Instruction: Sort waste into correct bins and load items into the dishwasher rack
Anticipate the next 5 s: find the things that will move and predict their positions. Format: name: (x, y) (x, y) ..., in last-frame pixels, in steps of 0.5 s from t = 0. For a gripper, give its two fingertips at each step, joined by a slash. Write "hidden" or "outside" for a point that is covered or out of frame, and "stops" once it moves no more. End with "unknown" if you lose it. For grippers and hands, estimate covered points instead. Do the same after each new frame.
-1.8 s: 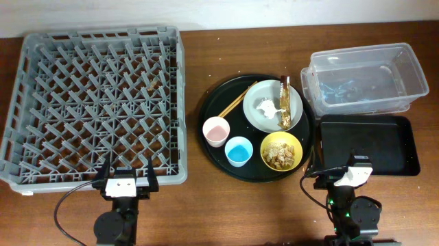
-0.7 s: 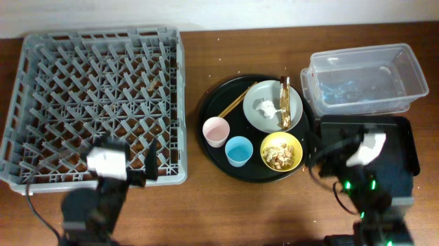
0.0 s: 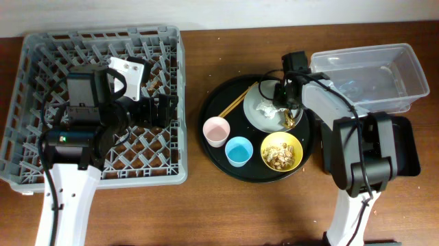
gold wrapper: (287, 105) hidden (364, 92) hidden hidden (364, 92) (364, 92) hidden hidden (364, 92) hidden
crumpled white tissue: (268, 108) (268, 108) hidden hidden hidden (361, 70) (361, 70) hidden hidden (361, 70) hidden
blue cup: (239, 151) (239, 151) (239, 151) (239, 151) (239, 151) (241, 141) (219, 116) (166, 95) (120, 122) (85, 146) (85, 146)
pink cup: (216, 131) (216, 131) (216, 131) (216, 131) (216, 131) (216, 131) (216, 131) (216, 131) (216, 131) (217, 123) (220, 95)
robot's left gripper: (142, 90)/(176, 98) (142, 90)/(176, 98) (142, 90)/(176, 98) (142, 90)/(176, 98) (142, 90)/(177, 98) (149, 91)/(177, 95) (198, 105)/(196, 108) (172, 100)/(182, 101) (78, 147)/(97, 130) (109, 111)/(140, 100) (186, 92)/(192, 103)
robot's right gripper: (285, 101)/(285, 101) (340, 56)/(353, 70) (274, 113)/(274, 113) (319, 79)/(335, 87) (253, 150)/(264, 149) (253, 154)/(253, 154) (219, 96)/(219, 96) (226, 91)/(234, 84) (243, 112)/(259, 108) (227, 128)/(235, 126) (223, 95)/(223, 95)

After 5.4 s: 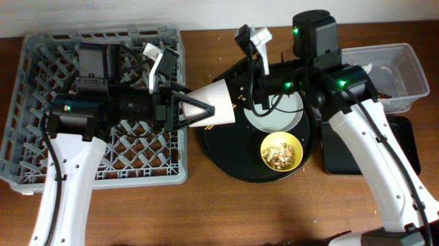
pink cup: (209, 105) (142, 115) (125, 135) (128, 140) stops
yellow bowl: (281, 152) (281, 152) (281, 152) (281, 152) (281, 152) (355, 125) (358, 123) (356, 124) (340, 126) (268, 155) (263, 159)
food scraps: (279, 156) (279, 156) (279, 156) (279, 156) (279, 156) (359, 135) (362, 148) stops
robot's left gripper: (209, 102)/(211, 112) (98, 123)/(121, 114) (110, 144)/(142, 130) (165, 86)/(197, 93) (177, 90)/(209, 100) (177, 90)/(209, 100) (177, 90)/(209, 100) (177, 91)/(209, 100) (177, 91)/(209, 100) (177, 91)/(209, 100) (206, 119)/(231, 128)
robot's right gripper: (213, 93)/(215, 83) (247, 119)/(265, 115) (248, 121)/(268, 117) (267, 142)/(285, 142) (264, 157)/(264, 157) (349, 115)/(349, 115) (358, 114)/(358, 114) (355, 117)/(355, 117) (330, 120)/(330, 120) (248, 162)/(251, 161) (302, 120)/(320, 127)

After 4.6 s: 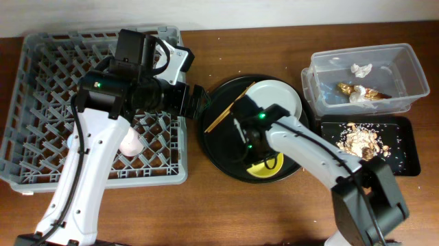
yellow bowl: (264, 159) (263, 158) (214, 131) (112, 91) (74, 90) (97, 98) (110, 104) (111, 104) hidden (111, 104) (111, 104)
grey plate: (272, 106) (272, 106) (272, 106) (272, 106) (272, 106) (272, 106) (272, 106) (273, 117) hidden (63, 74) (68, 98)
robot's left gripper: (177, 90)/(209, 100) (222, 135)/(245, 145) (233, 145)/(233, 145) (56, 92)/(56, 92) (80, 97)/(80, 97) (87, 101)/(88, 101) (201, 83)/(222, 87) (244, 115)/(251, 116) (189, 80)/(189, 80) (49, 75)/(49, 75) (60, 83)/(89, 81)
robot's right gripper: (245, 163)/(259, 157) (302, 121)/(320, 127) (299, 120)/(321, 127) (298, 119)/(322, 128) stops

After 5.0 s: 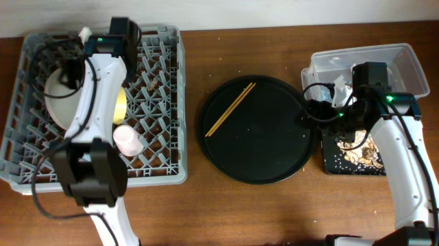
wooden chopstick: (232, 109) (232, 109) hidden hidden hidden hidden (207, 93) (170, 87) (165, 103) (172, 112) (172, 112)
robot's left gripper: (60, 83)/(89, 81) (221, 102)/(235, 108) (234, 110)/(243, 116) (231, 105)/(240, 111) (230, 112)/(240, 119) (230, 107)/(240, 114) (236, 103)/(236, 103) (161, 67)/(161, 67) (171, 100)/(174, 100) (204, 85)/(212, 87) (227, 107)/(232, 110)

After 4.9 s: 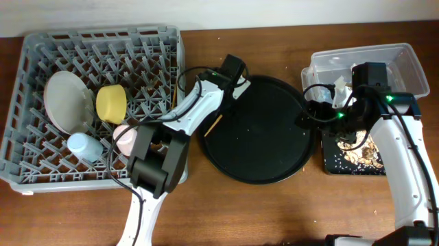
wooden chopstick: (227, 108) (203, 105) (180, 103) (175, 103) stops
robot's left gripper: (227, 105)/(233, 110) (210, 98)/(210, 98) (170, 100)/(176, 100) (157, 82)/(170, 81) (120, 100)/(166, 100) (120, 100)/(166, 100) (120, 100)/(166, 100) (120, 100)/(166, 100) (95, 72)/(145, 68) (79, 145)/(121, 136) (102, 161)/(137, 153)
robot's right gripper: (296, 122)/(326, 132) (296, 122)/(326, 132) (296, 122)/(326, 132) (296, 123)/(326, 134) (296, 123)/(326, 133) (303, 117)/(341, 106) (297, 152)/(332, 143) stops

